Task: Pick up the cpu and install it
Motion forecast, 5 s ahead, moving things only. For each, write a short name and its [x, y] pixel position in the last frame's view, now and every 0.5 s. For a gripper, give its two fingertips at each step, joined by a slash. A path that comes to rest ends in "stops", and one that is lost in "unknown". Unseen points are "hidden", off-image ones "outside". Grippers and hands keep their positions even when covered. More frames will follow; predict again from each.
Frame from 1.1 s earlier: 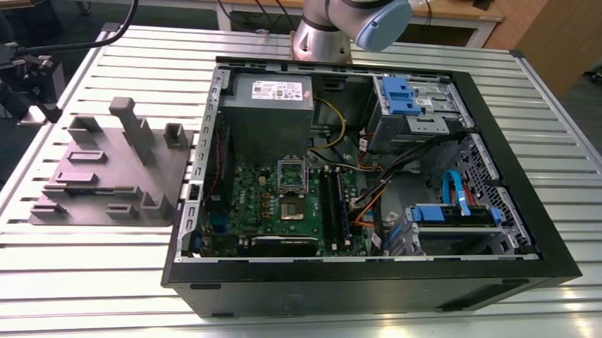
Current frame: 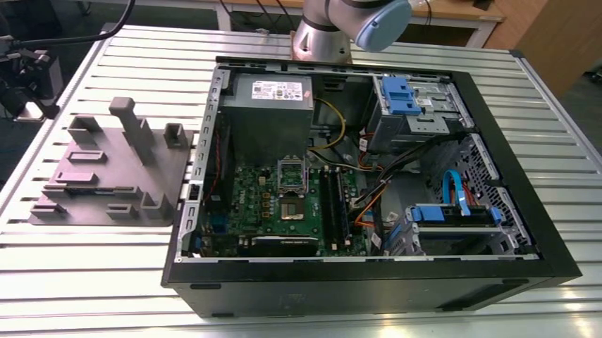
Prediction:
square silver CPU: [30, 114] [29, 112] [28, 110] [26, 109] [25, 108] [24, 107] [23, 105] [22, 104] [21, 103] stops
gripper: [58, 121]/[30, 120] [57, 120]/[29, 119] [56, 119]/[28, 117] [55, 117]/[27, 116] [54, 116]/[26, 115] [53, 115]/[25, 114] [52, 114]/[24, 113] [51, 113]/[23, 112] [50, 112]/[22, 110] stops

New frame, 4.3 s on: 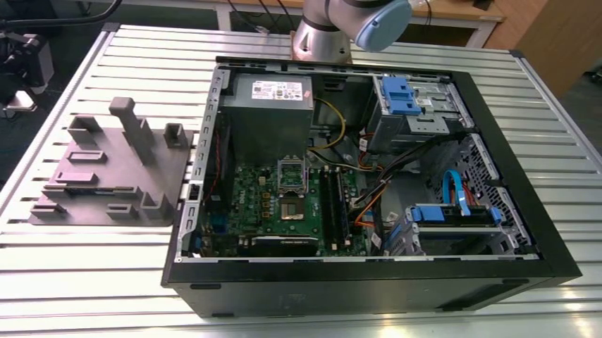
gripper: [49, 111]/[21, 109] [48, 109]/[19, 108] [47, 108]/[18, 106] [46, 106]/[16, 104] [44, 104]/[15, 103] [43, 103]/[13, 101] [42, 101]/[12, 99] [42, 101]/[12, 99] [44, 101]/[14, 99] [48, 101]/[18, 99] [49, 101]/[19, 99]

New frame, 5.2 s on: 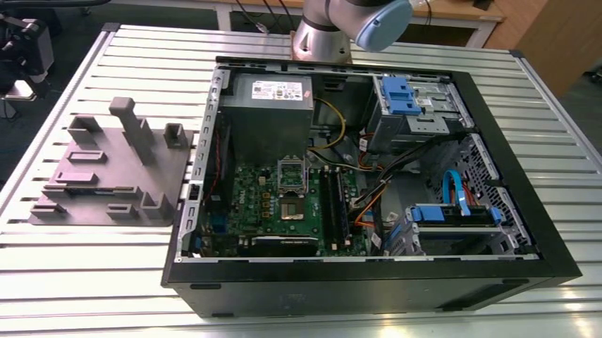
gripper: [49, 101]/[19, 99] [48, 103]/[18, 101] [45, 108]/[14, 106] [45, 107]/[14, 106] [43, 105]/[12, 103] [39, 100]/[8, 98] [37, 97]/[6, 96] [37, 97]/[6, 95] [39, 97]/[7, 95] stops

